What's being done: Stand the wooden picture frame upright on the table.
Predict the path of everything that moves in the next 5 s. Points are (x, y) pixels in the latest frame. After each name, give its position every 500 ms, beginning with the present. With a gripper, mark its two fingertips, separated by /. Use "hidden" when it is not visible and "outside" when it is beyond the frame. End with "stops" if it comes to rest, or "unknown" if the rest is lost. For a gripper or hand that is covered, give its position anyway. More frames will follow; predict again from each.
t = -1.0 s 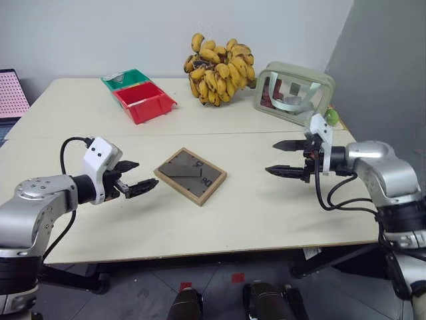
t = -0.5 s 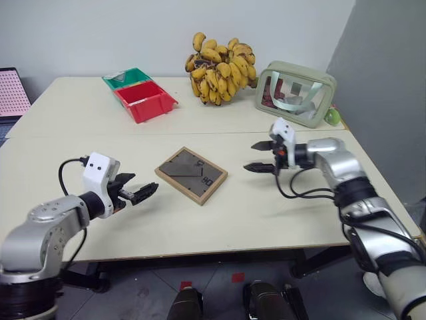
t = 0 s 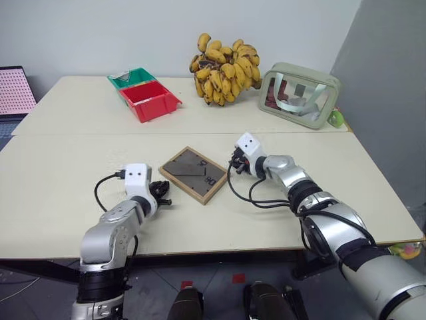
wooden picture frame: (194, 175) (211, 182) (225, 201) (222, 201) (218, 209) (217, 203) (210, 173) (210, 151) (218, 165) (229, 170) (238, 184)
left gripper: (169, 184)/(162, 183) (189, 191)/(186, 189) (199, 217)/(197, 215) (199, 203)/(197, 205) (219, 207)/(210, 211) (216, 209)/(210, 214) (207, 181)/(203, 185) (208, 161)/(204, 164) (214, 173)/(209, 176) (219, 174)/(214, 178) (227, 188)/(221, 192)
right gripper: (230, 164)/(232, 161) (237, 187)/(238, 183) (262, 192)/(264, 189) (251, 183)/(254, 181) (230, 187)/(233, 184) (238, 178)/(241, 175) (246, 151)/(250, 145) (202, 151)/(215, 131) (233, 183)/(234, 157) (271, 140)/(268, 169) (246, 153)/(253, 169)

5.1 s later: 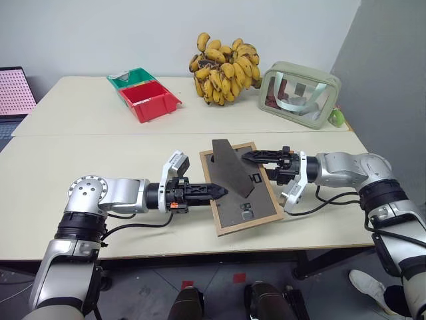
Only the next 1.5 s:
wooden picture frame: (240, 187) (233, 177) (224, 165) (214, 153)
left gripper: (228, 191)/(222, 195) (221, 188)/(210, 186) (212, 184)/(195, 177) (204, 181)/(180, 167)
right gripper: (241, 156)/(250, 169) (234, 164)/(241, 168) (226, 171)/(231, 169) (217, 179)/(221, 171)

